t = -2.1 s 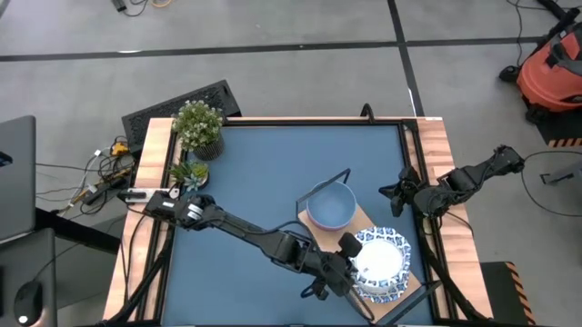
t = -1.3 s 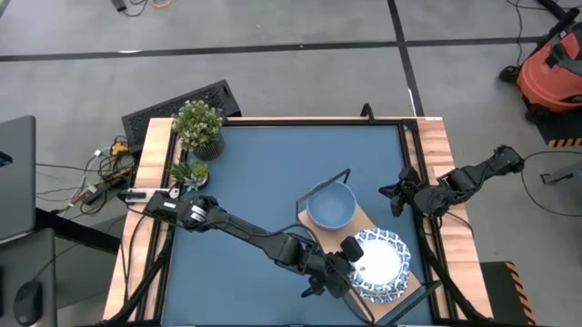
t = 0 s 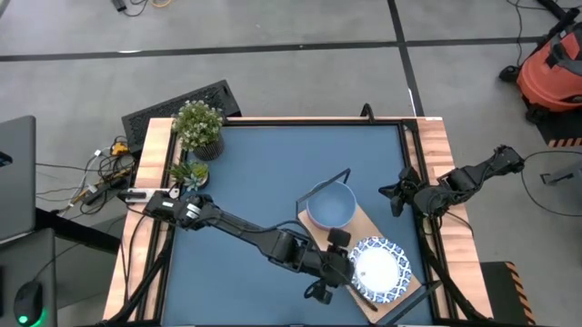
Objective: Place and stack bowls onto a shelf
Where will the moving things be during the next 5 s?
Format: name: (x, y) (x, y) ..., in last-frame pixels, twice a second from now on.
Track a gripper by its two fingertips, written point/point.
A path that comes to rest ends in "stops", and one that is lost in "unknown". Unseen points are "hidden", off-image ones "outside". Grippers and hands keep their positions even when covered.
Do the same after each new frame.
robot's left gripper: (353, 265)/(350, 274) (344, 228)/(345, 240) (330, 200)/(333, 211) (294, 173)/(299, 183) (206, 158)/(211, 168) (190, 168)/(192, 175) (202, 183)/(203, 188) (205, 227)/(205, 227) (176, 260)/(166, 262) (168, 238)/(156, 242) (144, 228)/(133, 233)
robot's right gripper: (379, 190)/(380, 189) (377, 184)/(377, 182) (412, 142)/(412, 139) (432, 128)/(432, 126) (437, 121)/(437, 120) (407, 141)/(408, 140) (395, 151)/(396, 150) (400, 144)/(401, 143) (398, 149)/(399, 147) (404, 147)/(404, 145) (410, 144)/(410, 142)

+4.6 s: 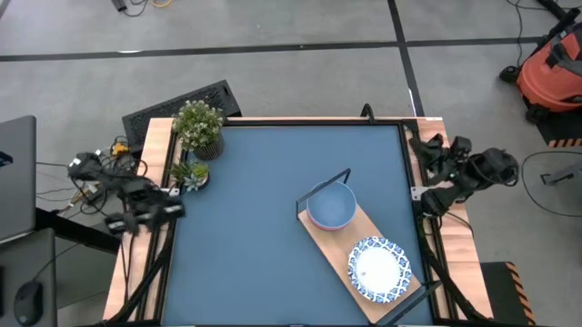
robot's left gripper: (149, 234)/(137, 237) (164, 226)/(154, 232) (214, 203)/(209, 211) (219, 204)/(215, 212) (224, 202)/(221, 209) (227, 200)/(225, 207) stops
robot's right gripper: (407, 143)/(407, 142) (404, 149)/(404, 147) (381, 170)/(382, 168) (371, 179)/(372, 177) (372, 176)/(373, 174) stops

